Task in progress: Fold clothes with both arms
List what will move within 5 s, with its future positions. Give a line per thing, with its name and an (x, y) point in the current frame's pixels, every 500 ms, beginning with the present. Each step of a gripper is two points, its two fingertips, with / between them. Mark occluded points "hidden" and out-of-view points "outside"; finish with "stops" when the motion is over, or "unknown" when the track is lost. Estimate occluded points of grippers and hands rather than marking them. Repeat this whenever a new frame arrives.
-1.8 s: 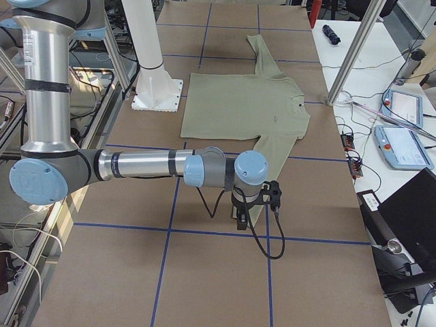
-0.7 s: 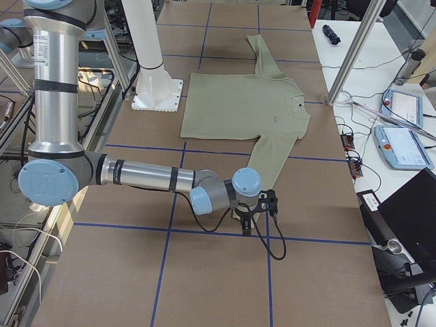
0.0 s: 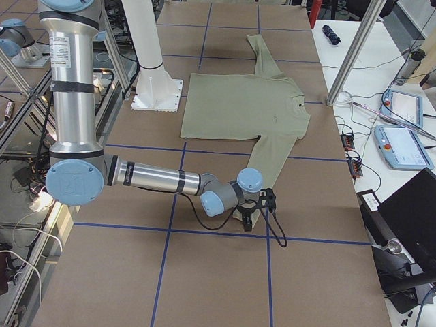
robot's right gripper: (243, 207)/(246, 227) (245, 210)/(247, 230) (245, 214)/(246, 225) (245, 219)/(245, 220) (245, 213)/(246, 226) (243, 209)/(245, 229) (241, 211)/(243, 229) (242, 215)/(243, 222) (246, 208)/(246, 209) (261, 173)/(261, 174) (278, 116)/(278, 116)

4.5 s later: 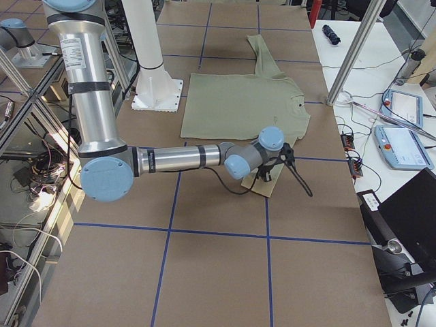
olive green long-sleeve shirt: (251, 111) (250, 108) (249, 105) stops
robot's left gripper: outside/(258, 1) outside/(257, 1) outside/(258, 1) outside/(257, 1) outside/(257, 1) outside/(257, 2) outside/(257, 2) outside/(257, 2) (261, 1)/(258, 7) (254, 17)/(253, 22) (249, 27)/(250, 33)
robot's right gripper: (263, 169)/(263, 170) (278, 112)/(279, 113) (271, 71)/(271, 72) (255, 67)/(255, 68) (248, 65)/(248, 66) (248, 67)/(248, 68) (242, 56)/(243, 61) (239, 52)/(243, 63) (247, 64)/(249, 75) (249, 92)/(249, 105) (248, 109)/(249, 122)

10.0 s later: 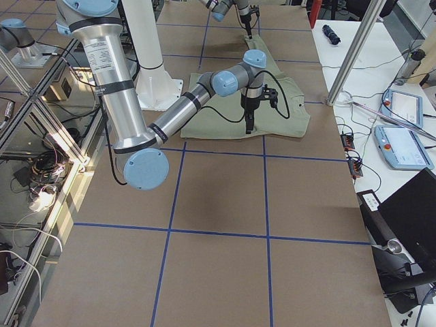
robot's left gripper: (250, 32)/(251, 39) (250, 33)/(251, 39) (249, 34)/(250, 39) (250, 36)/(251, 38) (251, 37)/(251, 37) (259, 36)/(259, 36) (275, 39)/(275, 39) (282, 58)/(282, 58) (259, 82)/(260, 82) (244, 94)/(244, 94) (237, 108)/(238, 109)
robot's right gripper: (247, 119)/(248, 133) (247, 119)/(248, 133) (247, 119)/(249, 133) (247, 119)/(249, 134) (248, 120)/(249, 134) (246, 122)/(247, 136) (237, 130)/(237, 145) (234, 138)/(234, 154) (236, 141)/(235, 156) stops

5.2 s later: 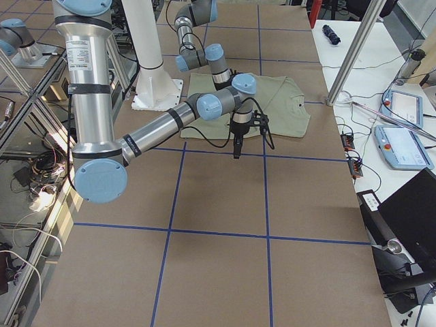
robot's left gripper: (231, 114)/(234, 117) (231, 109)/(234, 115) (237, 89)/(239, 95) (241, 61)/(240, 68) (239, 44)/(236, 51) stops
robot's right gripper: (238, 143)/(236, 158) (240, 140)/(239, 156) (237, 131)/(235, 146) (218, 117)/(214, 131) (197, 112)/(193, 124) (195, 121)/(190, 133) (193, 127)/(188, 139) (190, 128)/(185, 139) (189, 130)/(184, 140) (187, 133)/(184, 139) (186, 135)/(186, 135)

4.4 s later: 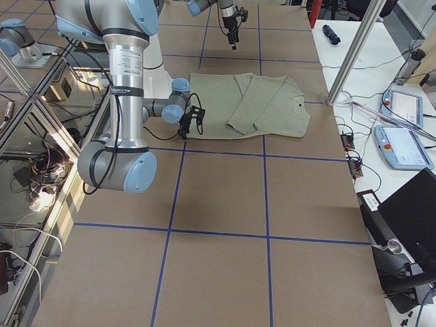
robot's left gripper: (237, 43)/(235, 50) (237, 43)/(235, 50) (233, 47)/(232, 55) (206, 63)/(207, 71) (195, 69)/(196, 77) (194, 71)/(195, 79) (193, 71)/(194, 78) (193, 72)/(194, 78) (193, 75)/(193, 76) (192, 74)/(192, 74) (190, 66)/(190, 66)
robot's right gripper: (188, 131)/(184, 139) (186, 135)/(186, 136) (187, 131)/(187, 131) (189, 124)/(188, 125) (191, 123)/(191, 123) (192, 121)/(191, 122) (192, 121)/(192, 121) (192, 121)/(192, 122) (192, 122)/(192, 122) (193, 120)/(193, 121) (187, 117)/(187, 117)

